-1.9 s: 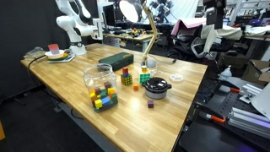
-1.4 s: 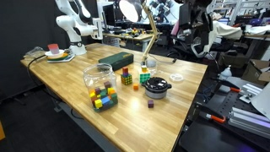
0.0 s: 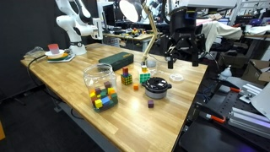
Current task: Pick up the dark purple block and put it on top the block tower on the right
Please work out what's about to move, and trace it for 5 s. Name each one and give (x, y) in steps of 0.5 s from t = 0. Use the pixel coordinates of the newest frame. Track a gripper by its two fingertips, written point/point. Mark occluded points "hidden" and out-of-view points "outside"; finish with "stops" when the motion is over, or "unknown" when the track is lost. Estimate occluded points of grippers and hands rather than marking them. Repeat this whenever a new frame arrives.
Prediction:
dark purple block: (151, 104) (151, 104) (151, 104) (151, 104) (151, 104) (151, 104) (151, 104) (151, 104) (151, 104) (148, 98) (146, 79)
gripper: (193, 66)/(172, 68) (190, 66)/(168, 68) (177, 91)/(155, 91) (174, 95)/(151, 94) (174, 99)/(153, 99) (164, 103)/(146, 104) (160, 103)/(142, 105) (160, 101)/(143, 103) (156, 104)/(148, 105) (152, 101)/(146, 101) (148, 77)/(141, 77)

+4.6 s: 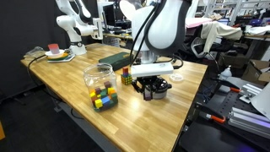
dark purple block: (148, 97) (145, 75) (145, 69) (145, 66) (143, 64) (142, 63) (142, 62) (144, 62) stops
gripper: (151, 98)/(145, 98) (148, 74)/(141, 74) (149, 77)/(142, 77) (147, 66)/(142, 66) (140, 62)/(135, 62) (140, 63)/(135, 63) (144, 62)/(139, 62) (146, 63)/(142, 64) stops

